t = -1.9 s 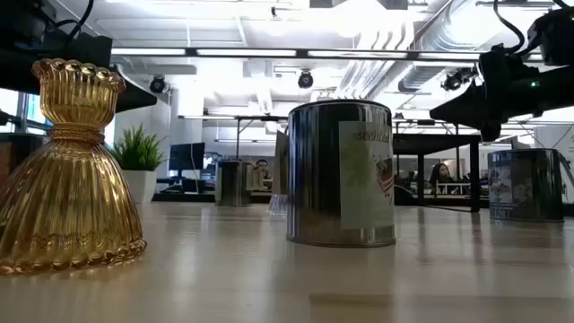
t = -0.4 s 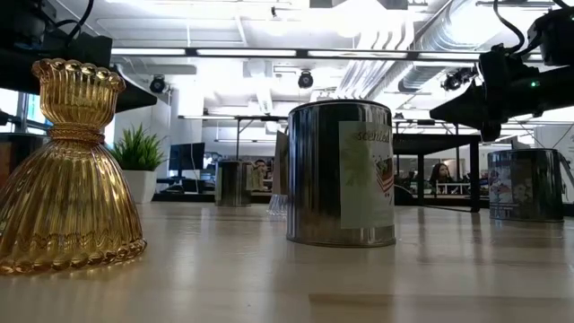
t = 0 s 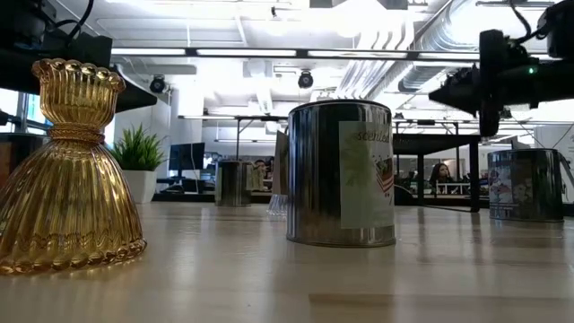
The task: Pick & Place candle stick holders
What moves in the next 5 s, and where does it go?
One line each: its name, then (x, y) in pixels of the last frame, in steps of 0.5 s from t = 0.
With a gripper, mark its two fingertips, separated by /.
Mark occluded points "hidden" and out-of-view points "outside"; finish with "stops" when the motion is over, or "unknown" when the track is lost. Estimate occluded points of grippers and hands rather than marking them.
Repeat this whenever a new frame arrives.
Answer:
tin candle with floral label: (526, 185) (526, 185) (526, 185) (526, 185) (526, 185) (524, 185) (502, 169) (433, 93) (402, 69) (415, 116) (415, 122)
robot's left gripper: (156, 101)/(156, 101) (156, 101)/(156, 101) (156, 100)/(156, 100) (157, 99)/(157, 99) (158, 100)/(158, 100) (158, 100)/(158, 100) (158, 92)/(158, 92) (158, 85)/(158, 85) (158, 73)/(158, 73) (157, 70)/(157, 70) (158, 75)/(158, 75)
robot's right gripper: (428, 93)/(428, 94) (430, 27)/(430, 27) (440, 85)/(440, 85) (496, 113)/(497, 114) (499, 146)/(507, 145) (497, 159)/(499, 159) (494, 153)/(494, 153) (424, 57)/(424, 57) (403, 48)/(403, 48) (408, 105)/(408, 105) (410, 110)/(410, 110)

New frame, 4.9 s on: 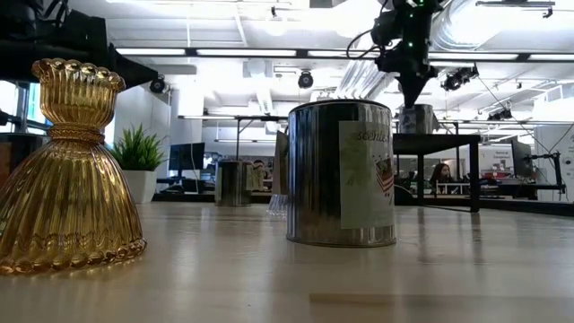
robot's left gripper: (158, 74)/(158, 74) (159, 78)/(159, 78) (159, 78)/(159, 78) (159, 78)/(159, 78) (159, 78)/(159, 78) (159, 79)/(159, 79) (159, 79)/(159, 79) (159, 80)/(159, 80) (163, 90)/(163, 90) (169, 103)/(169, 103) (169, 105)/(169, 104)
robot's right gripper: (410, 109)/(410, 109) (406, 112)/(406, 112) (411, 114)/(411, 114) (409, 115)/(410, 115) (405, 114)/(406, 114) (404, 114)/(406, 114) (403, 106)/(405, 105) (388, 59)/(388, 59) (345, 62)/(345, 62) (298, 104)/(306, 113) (276, 135)/(293, 141)

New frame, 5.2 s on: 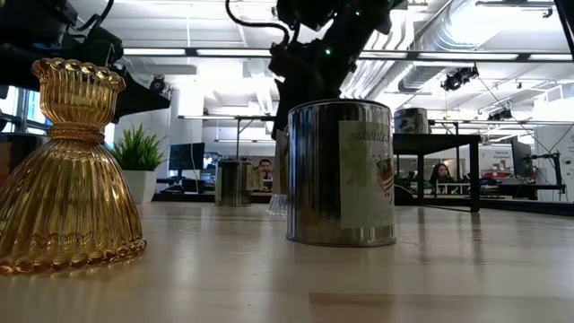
clear glass candlestick holder: (289, 188) (287, 188) (283, 144) (394, 65) (437, 95) (438, 114) (436, 115) stops
robot's left gripper: (169, 105)/(169, 104) (169, 105)/(169, 105) (169, 105)/(169, 105) (169, 105)/(169, 105) (169, 106)/(169, 106) (169, 106)/(169, 106) (169, 106)/(169, 106) (169, 106)/(169, 106) (169, 106)/(169, 106) (170, 99)/(170, 99) (183, 94)/(183, 94)
robot's right gripper: (274, 139)/(292, 145) (276, 160)/(288, 163) (279, 104)/(288, 112) (405, 46)/(415, 53) (423, 87)/(433, 89) (426, 103)/(435, 105) (424, 109)/(435, 111) (422, 108)/(433, 109) (421, 108)/(435, 108) (413, 86)/(426, 86) (397, 52)/(398, 52)

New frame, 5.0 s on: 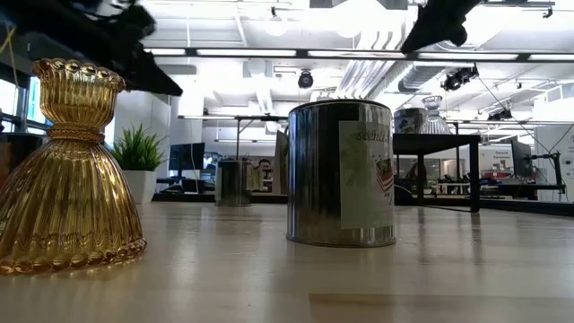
silver tin candle with pale green label: (233, 183) (233, 183) (233, 183) (233, 180) (231, 169) hidden hidden hidden hidden hidden hidden
robot's left gripper: (183, 94)/(183, 94) (215, 134)/(215, 133) (231, 152)/(231, 156) (231, 166)/(231, 167) (216, 148)/(216, 148) (292, 117)/(292, 117) (359, 144)/(359, 144) (353, 136)/(362, 129) (294, 78)/(294, 77) (232, 109)/(232, 109) (226, 116)/(226, 116)
robot's right gripper: (397, 52)/(398, 52) (381, 31)/(381, 32) (385, 26)/(385, 26) (385, 26)/(385, 26) (385, 26)/(385, 26) (385, 26)/(385, 26) (385, 25)/(385, 25) (385, 25)/(385, 26) (391, 44)/(391, 44) (386, 110)/(392, 114) (355, 157)/(371, 164)

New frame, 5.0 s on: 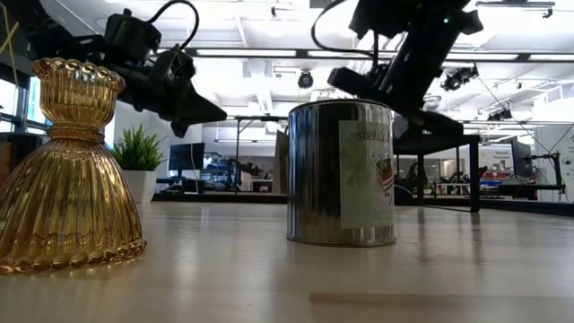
silver tin candle with pale green label: hidden hidden (370, 183) (370, 183) (370, 183) (370, 183) (370, 183) hidden hidden (394, 183) (392, 182)
robot's right gripper: (355, 157)/(371, 164) (372, 157)/(373, 158) (373, 159)/(374, 159) (376, 156)/(382, 161) (393, 117)/(400, 124) (357, 115)/(364, 119) (350, 149)/(357, 150) (357, 149)/(358, 149) (355, 110)/(355, 110) (383, 153)/(384, 153) (379, 161)/(385, 160)

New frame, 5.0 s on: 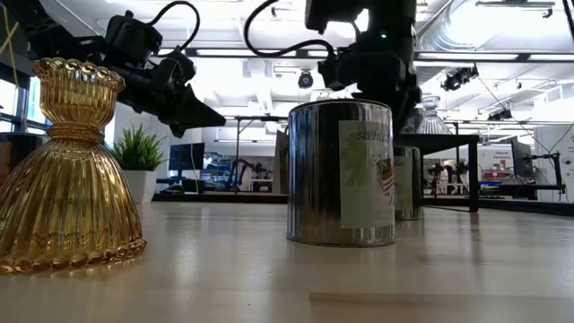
silver tin candle with pale green label: (393, 183) (382, 171) (363, 118) (355, 81) (364, 91) (370, 107) (374, 119) (378, 121) stops
robot's right gripper: (378, 159)/(384, 158) (378, 150)/(378, 149) (363, 86)/(363, 86) (352, 39)/(352, 39) (367, 73)/(367, 73) (371, 86)/(371, 86) (373, 106)/(373, 106) (380, 106)/(379, 106) (381, 106)/(381, 106) (383, 106)/(381, 105) (360, 100)/(360, 100)

